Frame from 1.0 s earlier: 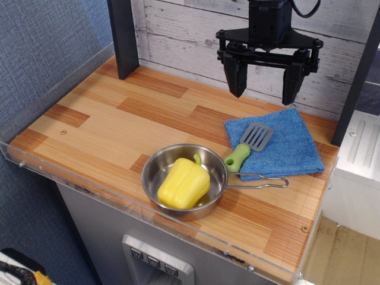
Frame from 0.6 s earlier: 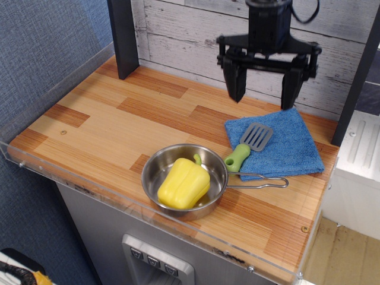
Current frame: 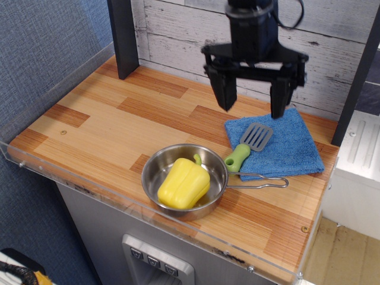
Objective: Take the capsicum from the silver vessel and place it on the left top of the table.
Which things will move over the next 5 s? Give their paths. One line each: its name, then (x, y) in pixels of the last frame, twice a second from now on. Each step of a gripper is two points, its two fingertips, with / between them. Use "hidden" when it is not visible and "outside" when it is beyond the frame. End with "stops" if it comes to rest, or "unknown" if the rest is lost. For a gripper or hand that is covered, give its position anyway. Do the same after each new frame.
yellow capsicum: (184, 183) (184, 183) (184, 183) (184, 183) (184, 183) (191, 184) (195, 185) (196, 185) (197, 185) (195, 169) (191, 134)
black robot gripper: (227, 109)/(276, 118) (207, 116)/(259, 126) (190, 155)/(238, 167) (166, 171)/(212, 182) (161, 180)/(202, 189) (172, 179)/(215, 190) (177, 182)/(221, 195) (178, 182)/(221, 195) (179, 182)/(221, 195) (176, 163)/(219, 174) (169, 126)/(214, 137)

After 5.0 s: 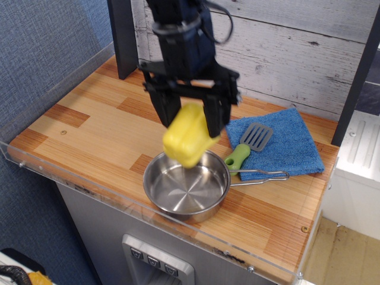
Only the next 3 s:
yellow capsicum: (191, 134) (158, 104) (116, 97) (117, 110) (128, 112) (127, 115) (136, 105)
black robot gripper: (169, 126)/(214, 137) (137, 97)/(180, 106) (94, 91)/(136, 99) (98, 106)/(137, 112) (110, 108)/(146, 112) (107, 117)/(146, 122) (108, 104)/(147, 106)

